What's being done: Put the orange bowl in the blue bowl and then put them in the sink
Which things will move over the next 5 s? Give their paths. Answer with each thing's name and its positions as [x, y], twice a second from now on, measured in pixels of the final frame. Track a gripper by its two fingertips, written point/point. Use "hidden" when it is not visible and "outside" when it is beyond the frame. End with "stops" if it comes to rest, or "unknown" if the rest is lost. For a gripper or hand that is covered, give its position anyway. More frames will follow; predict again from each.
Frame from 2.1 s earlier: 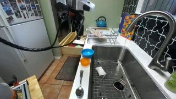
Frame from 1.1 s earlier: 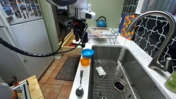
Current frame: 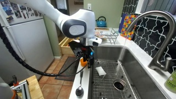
orange bowl: [85, 62] [84, 63] [85, 60] [86, 55] [86, 51] [87, 52] stops
gripper: [89, 68]/[85, 62] [87, 68]/[86, 66] [87, 63]/[86, 63] [87, 53]/[86, 53] [89, 53]/[89, 53] [91, 54]/[90, 52] [93, 53]/[88, 48] [92, 57]/[88, 51] [90, 59]/[88, 55] [89, 59]/[87, 55] [88, 55]/[88, 54]

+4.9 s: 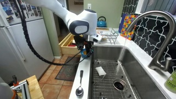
orange bowl: [87, 53] [87, 49] [92, 52] [97, 54] [104, 63] [112, 79] [112, 81] [111, 81] hidden hidden hidden
blue bowl: [87, 53] [88, 50] [93, 52] [98, 55] [104, 63] [112, 79] [113, 81] [111, 82] hidden hidden [112, 91]
gripper: [89, 57]/[88, 55] [89, 52]/[89, 51] [94, 49]/[94, 48] [95, 48]/[95, 48] [107, 67]/[107, 66] [113, 87]/[113, 86] [112, 85]/[112, 84] [110, 87]/[110, 86] [115, 94]/[115, 93] [114, 98]/[114, 96] [118, 98]/[116, 89]

